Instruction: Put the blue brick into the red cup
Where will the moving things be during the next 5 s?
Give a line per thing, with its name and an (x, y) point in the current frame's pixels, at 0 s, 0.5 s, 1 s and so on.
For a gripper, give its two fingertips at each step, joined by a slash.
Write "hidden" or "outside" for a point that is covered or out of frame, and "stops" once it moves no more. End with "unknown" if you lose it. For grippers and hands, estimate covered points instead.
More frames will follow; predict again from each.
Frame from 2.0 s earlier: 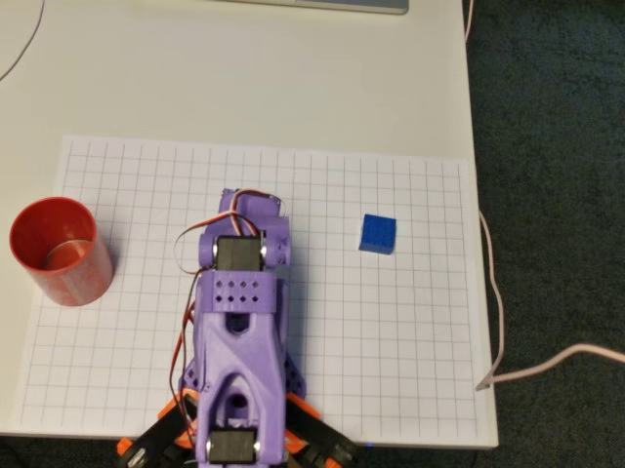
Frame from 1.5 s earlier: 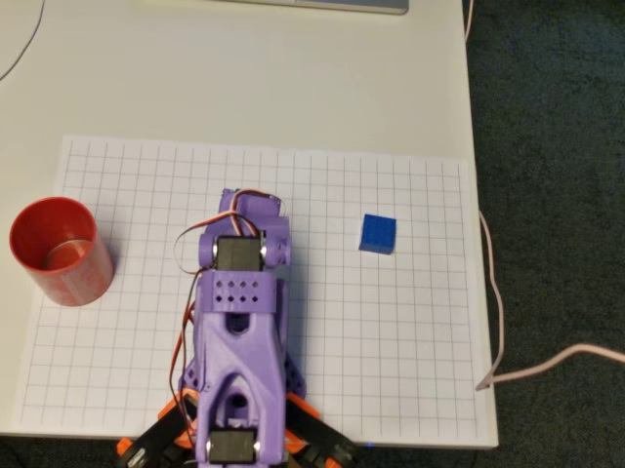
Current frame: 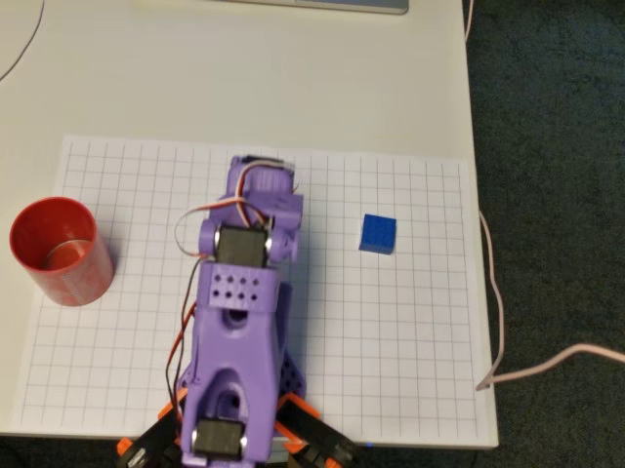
blue brick: (378, 234) (378, 234) (378, 234) (378, 234) (378, 234) (378, 234) (378, 234) (378, 234) hidden hidden (445, 175)
gripper: (268, 176)/(268, 176) (288, 100)/(288, 100) (325, 115)/(325, 115) (393, 190)/(393, 190) (351, 219)/(351, 219) (363, 228)/(363, 228) (378, 223)/(395, 135) (360, 250)/(366, 155) (372, 251)/(372, 187) (380, 249)/(381, 226) (432, 126)/(442, 101)

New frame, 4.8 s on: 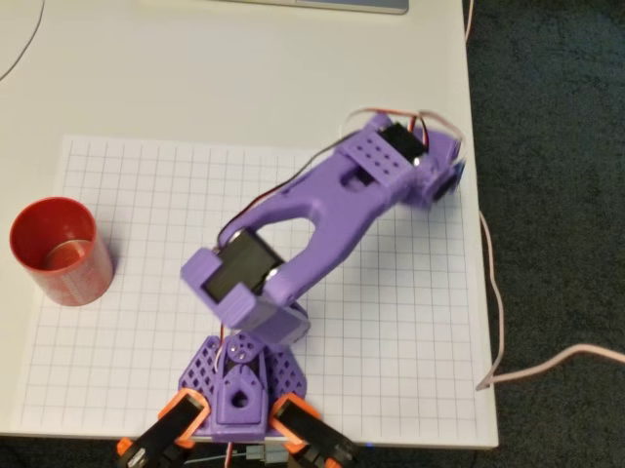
blue brick: (445, 175) hidden hidden hidden hidden hidden (61, 268) stops
gripper: (435, 188)/(444, 164) (332, 70)/(336, 41) (132, 148)/(120, 120) (52, 217)/(28, 192) (60, 232)/(26, 192) (61, 226)/outside (60, 227)/(60, 226) (208, 45)/(208, 45) (278, 94)/(278, 94) (250, 211)/(250, 211) (248, 219)/(248, 219)

